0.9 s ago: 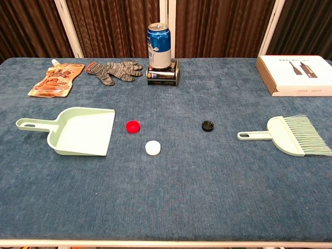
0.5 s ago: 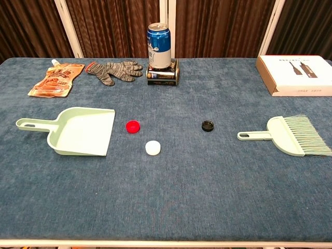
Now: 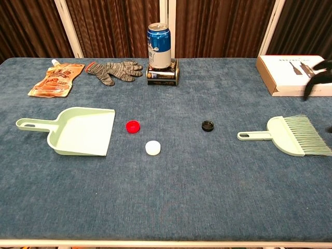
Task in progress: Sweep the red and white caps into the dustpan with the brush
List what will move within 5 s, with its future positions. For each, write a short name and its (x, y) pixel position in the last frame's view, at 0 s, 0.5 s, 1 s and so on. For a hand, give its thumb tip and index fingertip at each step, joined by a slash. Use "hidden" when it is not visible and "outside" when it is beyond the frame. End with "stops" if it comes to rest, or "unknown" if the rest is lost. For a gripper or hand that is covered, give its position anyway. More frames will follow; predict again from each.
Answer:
pale green brush: (290, 136) (290, 136) (291, 137) (299, 131) (320, 107) hidden hidden hidden (305, 102) (259, 113) (227, 119)
pale green dustpan: (76, 131) (76, 131) (76, 131) (76, 131) (76, 131) (76, 131) (76, 131) (77, 129) (80, 128) (87, 126) (95, 129)
left robot hand: outside outside outside outside outside (25, 125)/(41, 98) (39, 133)/(49, 116) (44, 132)/(49, 119) (48, 127)/(53, 114) (55, 122)/(61, 111) (64, 124)/(70, 112)
right robot hand: (328, 130)/(305, 99) (282, 138)/(266, 117) (260, 143)/(249, 129) (267, 136)/(257, 123) (290, 101)/(281, 87) (308, 64)/(300, 50) (312, 76)/(303, 63) (309, 84)/(301, 71) (282, 96)/(274, 83) (234, 108)/(225, 96) (204, 114)/(195, 101)

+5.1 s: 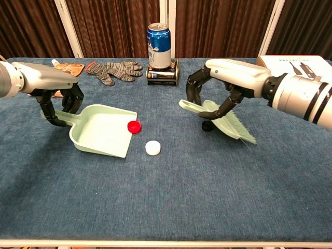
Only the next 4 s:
pale green brush: (222, 120) (197, 126) (179, 128) (160, 129) (146, 123) (153, 114) (241, 113) (265, 132) (270, 136)
pale green dustpan: (97, 129) (109, 132) (124, 133) (133, 135) (137, 134) stops
red bottle cap: (134, 127) (144, 128) (158, 130) (158, 131) hidden (145, 127) (146, 122) stops
white bottle cap: (153, 148) (153, 148) (157, 148) (162, 149) (155, 149) (151, 149) (152, 146) stops
black bottle cap: (208, 126) hidden hidden hidden hidden (149, 138) (151, 136) stops
left robot hand: (65, 125)/(72, 113) (77, 126)/(84, 115) (92, 127)/(99, 115) (101, 130)/(106, 119) (106, 129)/(111, 117) (107, 129)/(114, 117) (106, 119)/(125, 101) (50, 91)/(67, 55) outside
right robot hand: (199, 115)/(190, 102) (174, 118)/(165, 105) (156, 119)/(149, 105) (138, 118)/(132, 103) (123, 111)/(119, 95) (131, 99)/(127, 81) (217, 110)/(210, 98) (256, 127)/(228, 95) outside

